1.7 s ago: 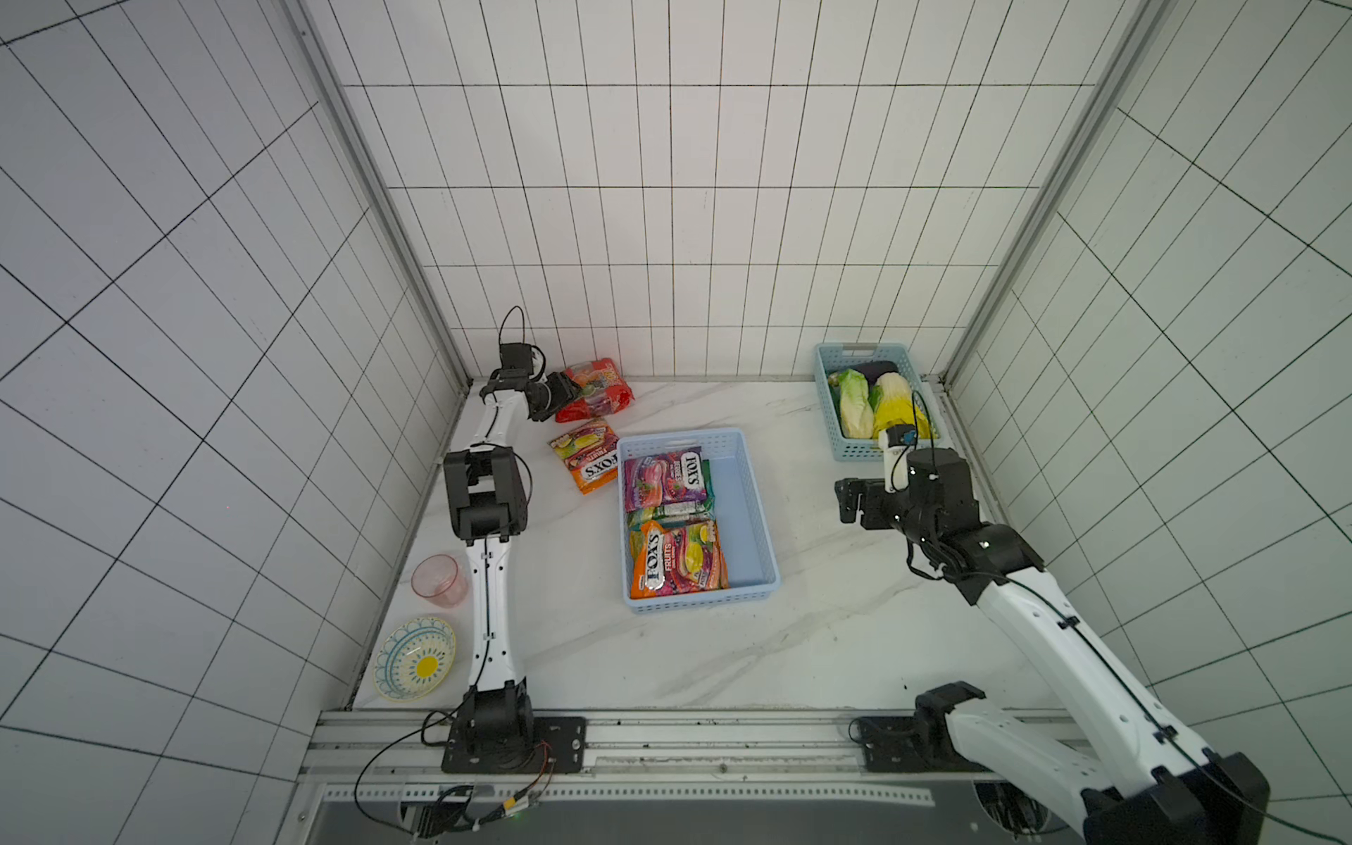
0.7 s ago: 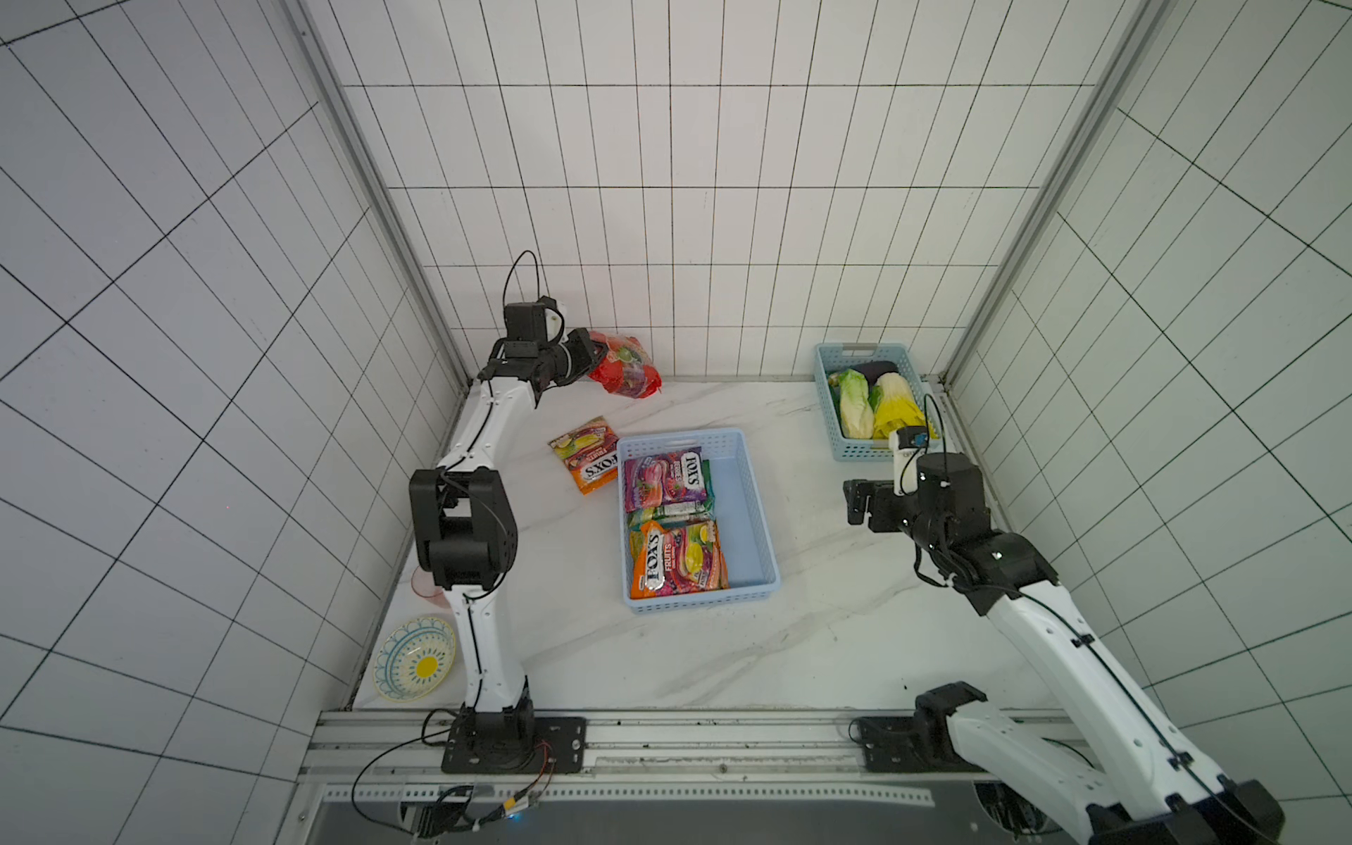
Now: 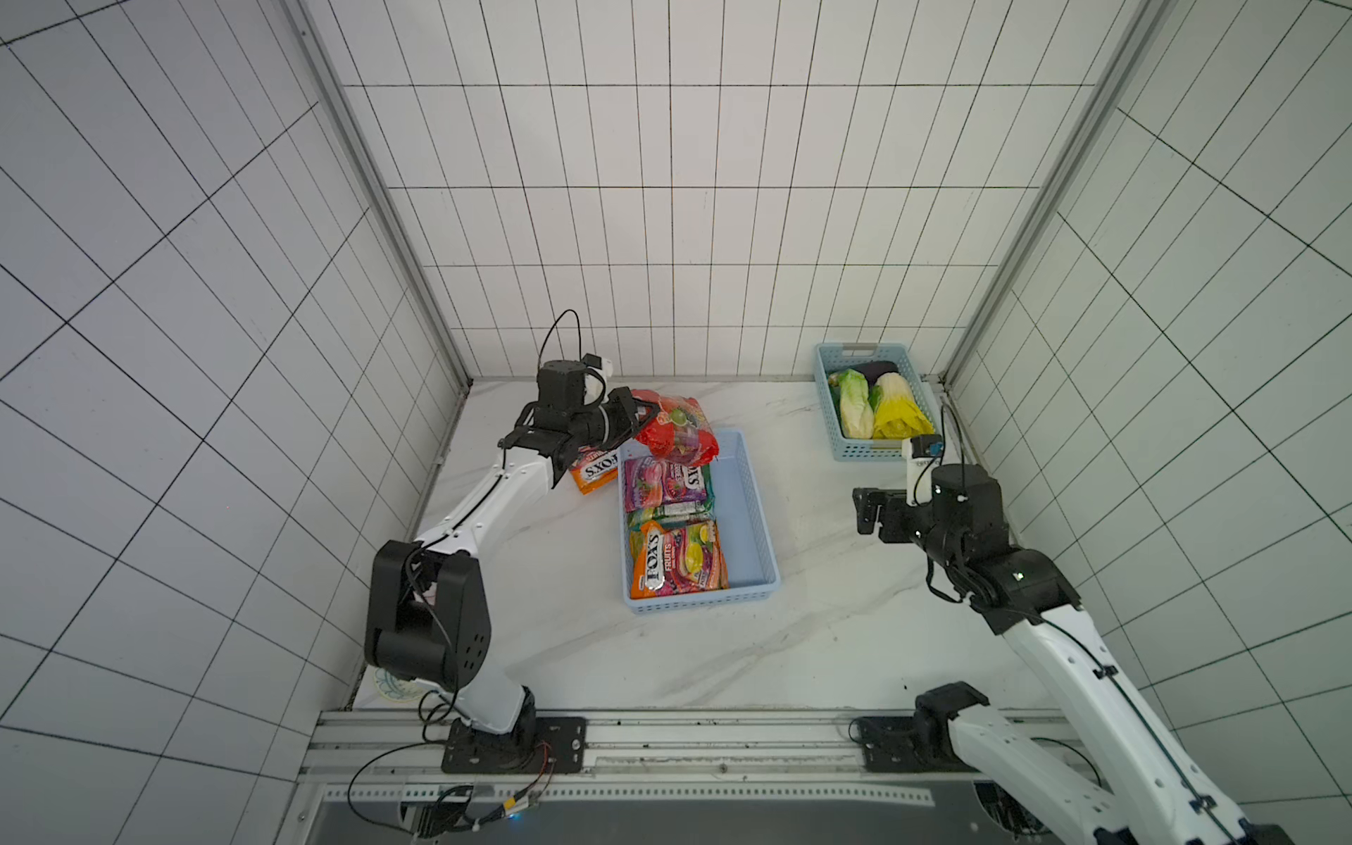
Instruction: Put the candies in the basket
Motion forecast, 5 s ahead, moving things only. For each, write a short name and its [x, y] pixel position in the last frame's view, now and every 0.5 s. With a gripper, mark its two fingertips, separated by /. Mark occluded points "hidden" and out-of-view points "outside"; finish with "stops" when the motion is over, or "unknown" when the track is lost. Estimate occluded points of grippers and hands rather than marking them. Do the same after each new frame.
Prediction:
red candy bag: [674, 429] [678, 456] [678, 468] stops
orange candy bag: [587, 452] hidden [587, 452] [587, 452] [587, 452] [587, 452] [587, 452] [582, 447] [571, 437] [561, 424] [576, 467]
robot's left gripper: [655, 409]/[656, 409] [667, 453]/[668, 453] [645, 465]/[653, 458] [616, 459]/[641, 446] [553, 453]/[583, 432] [552, 479]/[580, 452] [562, 470]/[584, 446] [573, 459]/[574, 458] [569, 448]/[570, 448] [553, 398]/[554, 398] [599, 397]/[600, 398]

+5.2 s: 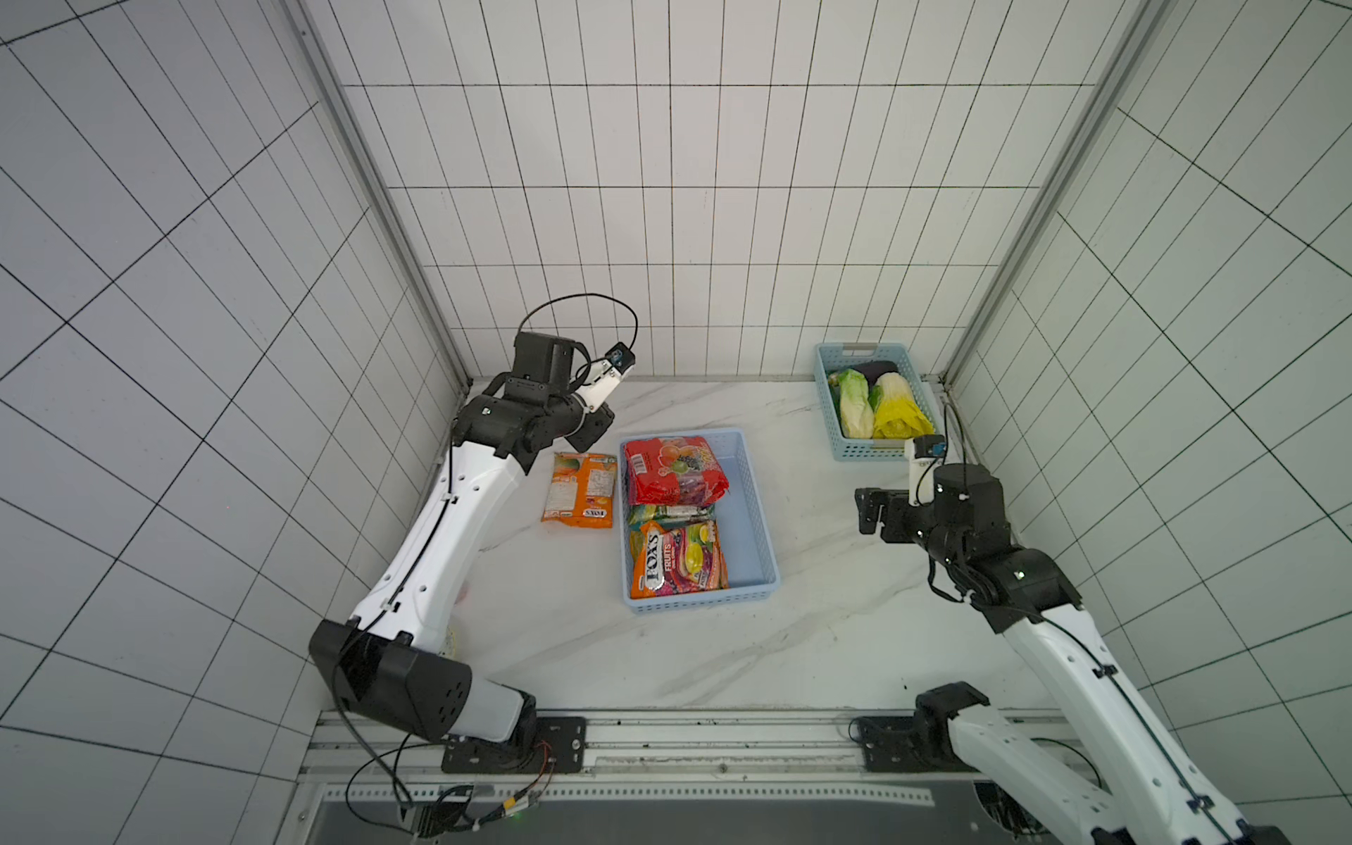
orange candy bag: [581, 488] [581, 488] [580, 488] [579, 488] [568, 486] [611, 512] [653, 538] [680, 553] stops
robot's left gripper: [597, 403]/[601, 407] [543, 416]/[580, 431] [528, 475]/[564, 472] [551, 487]/[572, 482] [552, 476]/[555, 476] [583, 435]/[586, 437] [680, 502]/[681, 507] [687, 518]/[688, 522] [677, 517]/[686, 549] [604, 429]/[645, 467] [502, 446]/[555, 444]

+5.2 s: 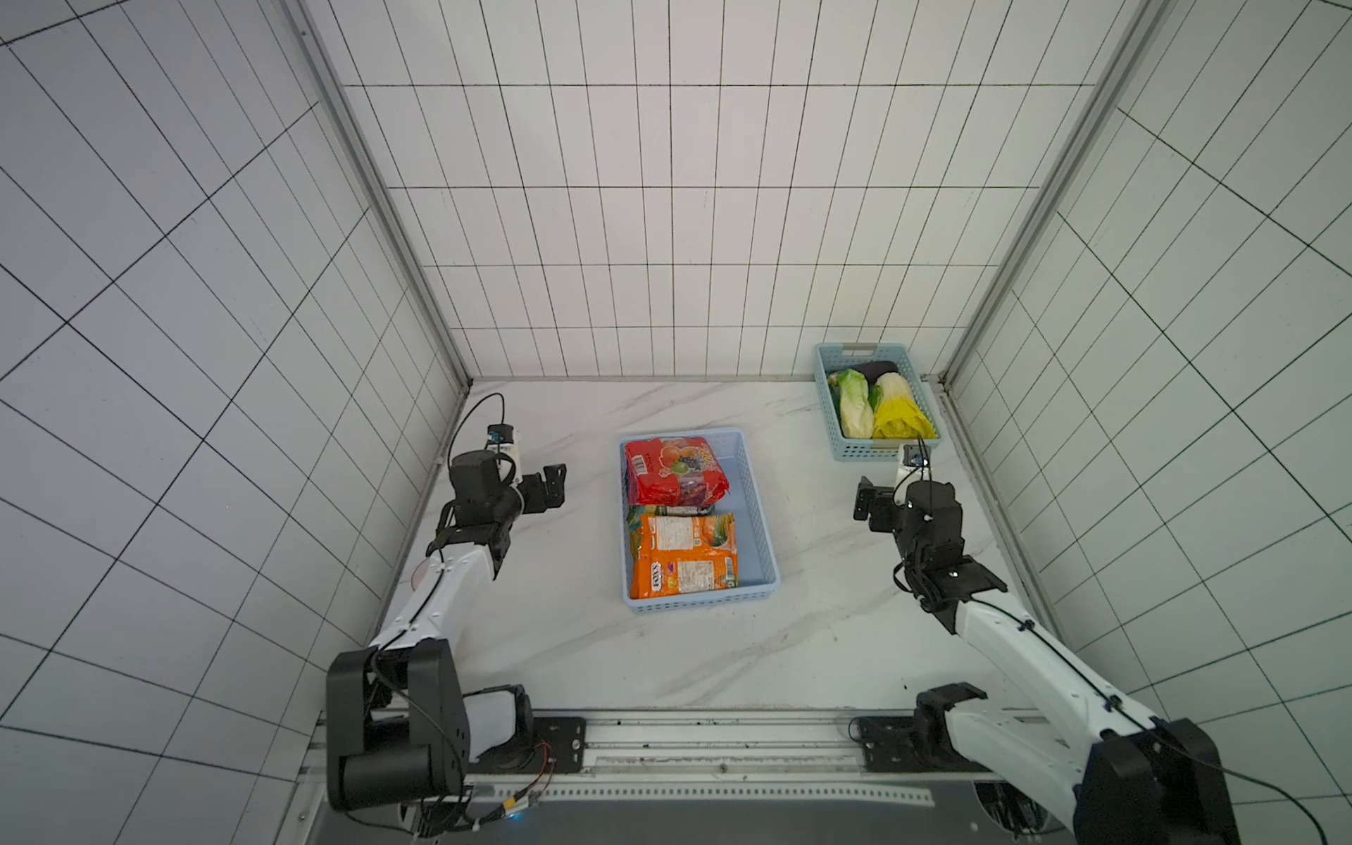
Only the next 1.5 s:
robot's right gripper: [864, 479]/[923, 483] [883, 486]/[941, 496] [880, 491]/[936, 499] [892, 489]/[946, 499]

